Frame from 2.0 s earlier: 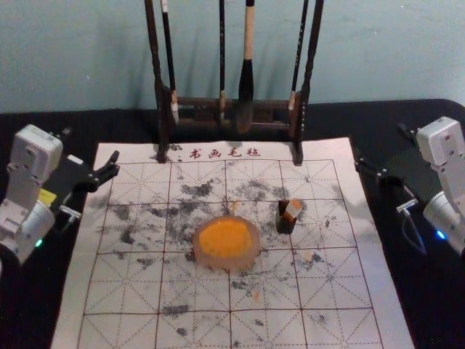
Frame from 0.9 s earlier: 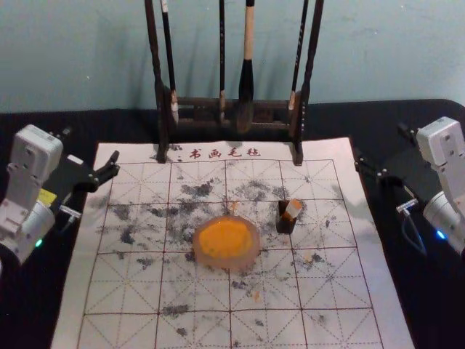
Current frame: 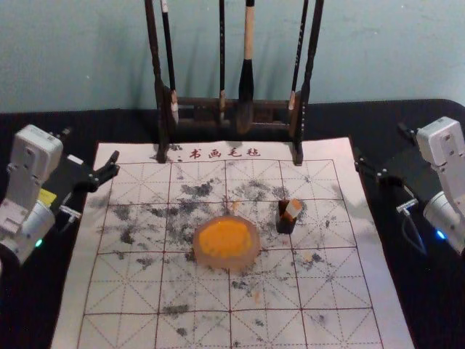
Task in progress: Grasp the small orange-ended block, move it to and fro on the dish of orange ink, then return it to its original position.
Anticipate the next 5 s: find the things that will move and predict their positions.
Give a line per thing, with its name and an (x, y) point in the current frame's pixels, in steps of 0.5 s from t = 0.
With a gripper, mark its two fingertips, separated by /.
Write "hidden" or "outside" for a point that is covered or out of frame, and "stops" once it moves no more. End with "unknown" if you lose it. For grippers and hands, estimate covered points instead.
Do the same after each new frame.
orange ink stick: (291, 212) (291, 212) (291, 212) (291, 212) (291, 212) (291, 212) (290, 213) (290, 214) (290, 213) (294, 204) (295, 182)
robot's right gripper: (357, 148)/(399, 125) (352, 163)/(393, 139) (324, 226)/(358, 196) (288, 234)/(322, 203) (274, 223)/(308, 194) (275, 222)/(308, 194) (281, 216)/(301, 199) (291, 210)/(296, 206) (291, 210)/(296, 206) (295, 199)/(300, 195) (302, 171)/(308, 167)

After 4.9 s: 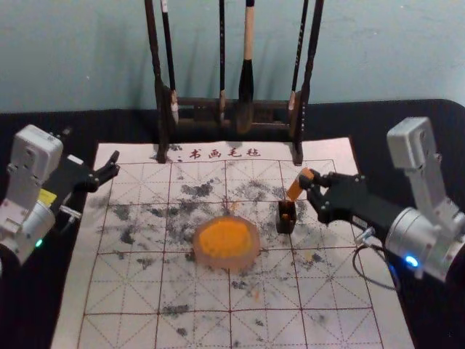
orange ink stick: (300, 184) (275, 177) (252, 198) (233, 215) (229, 215) (226, 214) (226, 213) (228, 214) (233, 216) (233, 220) (229, 225)
robot's right gripper: (303, 176)/(308, 172) (277, 167)/(282, 163) (240, 194)/(243, 189) (230, 207)/(233, 202) (228, 204)/(231, 199) (225, 201)/(228, 196) (225, 202)/(228, 198) (227, 202)/(231, 197) (231, 205)/(234, 200) (236, 208)/(240, 203) (234, 216)/(238, 211)

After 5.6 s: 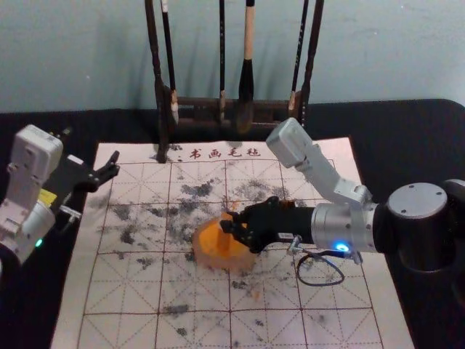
orange ink stick: (225, 231) (216, 228) (214, 220) (223, 213) (232, 214) (231, 220) (230, 226) (225, 230) (216, 228) (219, 218) (226, 217)
robot's right gripper: (223, 221)/(226, 216) (213, 218)/(217, 213) (212, 209)/(216, 204) (222, 203)/(225, 198) (231, 202)/(235, 198) (236, 209)/(239, 205) (235, 218)/(239, 213) (223, 221)/(227, 216) (214, 216)/(218, 212) (217, 207)/(221, 202) (225, 206)/(229, 201)

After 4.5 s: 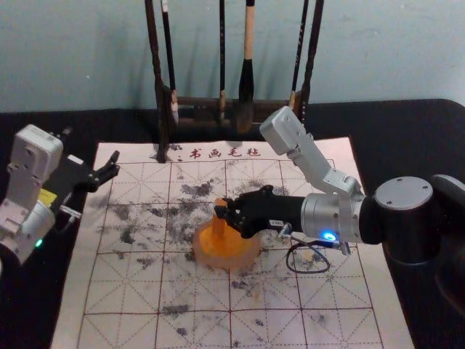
orange ink stick: (219, 218) (226, 217) (231, 221) (236, 225) (232, 229) (222, 229) (220, 222) (224, 216) (230, 200) (256, 169) (298, 166)
robot's right gripper: (217, 207)/(221, 202) (225, 206)/(229, 201) (235, 204)/(239, 200) (239, 212)/(243, 208) (232, 220)/(236, 215) (220, 218)/(224, 213) (217, 211)/(221, 207) (223, 204)/(227, 200) (228, 193)/(232, 188) (256, 154)/(261, 150) (304, 158)/(310, 154)

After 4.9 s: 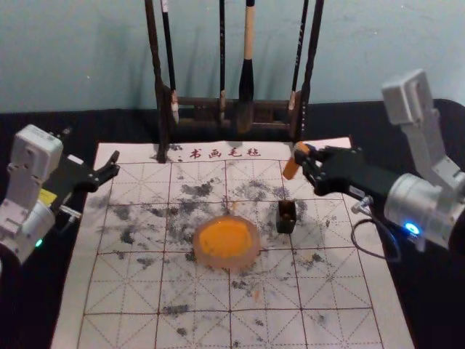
orange ink stick: (296, 161) (305, 187) (300, 195) (295, 202) (297, 201) (296, 200) (293, 202) (291, 206) (290, 209) stops
robot's right gripper: (299, 151)/(304, 147) (309, 177)/(314, 173) (301, 189)/(306, 185) (298, 192)/(303, 188) (300, 190)/(306, 187) (299, 190)/(304, 187) (294, 190)/(300, 187) (294, 197)/(299, 194) (292, 201)/(298, 198) (293, 201)/(298, 198) (284, 204)/(303, 193)

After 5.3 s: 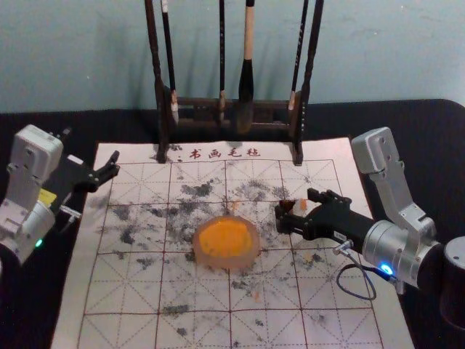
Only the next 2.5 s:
robot's right gripper: (278, 207)/(309, 190) (276, 199)/(313, 178) (322, 146)/(367, 127) (331, 178)/(374, 160) stops

